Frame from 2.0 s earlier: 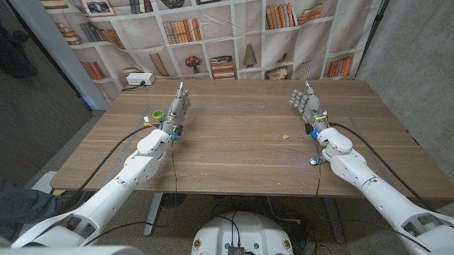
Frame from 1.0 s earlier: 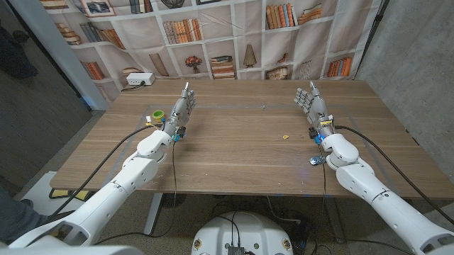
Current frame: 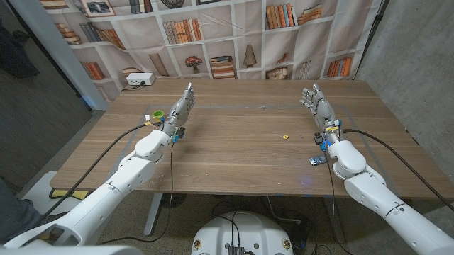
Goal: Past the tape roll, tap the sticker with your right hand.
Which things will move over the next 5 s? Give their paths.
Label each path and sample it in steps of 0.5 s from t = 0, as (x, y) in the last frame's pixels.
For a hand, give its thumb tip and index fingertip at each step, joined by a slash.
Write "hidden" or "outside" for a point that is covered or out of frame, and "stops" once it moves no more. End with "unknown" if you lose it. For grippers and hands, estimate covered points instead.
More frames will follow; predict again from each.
right robot hand: (314, 84)/(304, 89) (316, 84)/(309, 88) (319, 86)/(312, 89) (316, 87)/(312, 90) (311, 93)/(312, 92) (307, 100)/(311, 94) (307, 105)/(311, 97) (308, 111)/(311, 99) (307, 116)/(308, 103) (303, 120)/(303, 108) (297, 123)/(298, 112)

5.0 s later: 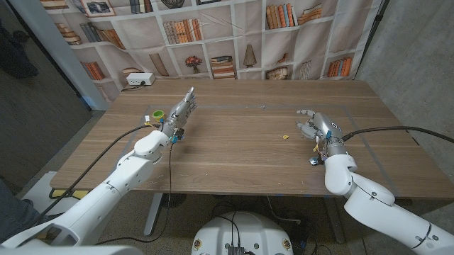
right robot hand: (297, 123)/(297, 112) (295, 123)/(294, 114) (295, 126)/(293, 116) (291, 130)/(290, 120) (286, 133)/(285, 125) (285, 137)/(284, 128) (286, 139)/(285, 131) (287, 141)/(287, 133) (287, 142)/(287, 135) stops

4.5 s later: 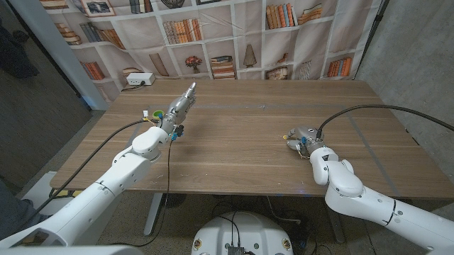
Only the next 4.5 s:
right robot hand: (287, 142)/(287, 137) (286, 142)/(285, 137) (285, 142)/(284, 137) (286, 142)/(284, 137) (286, 142)/(284, 137) (288, 141)/(285, 137) (288, 140)/(287, 136) (289, 137)/(289, 133) (290, 132)/(290, 128) (290, 129)/(290, 123)

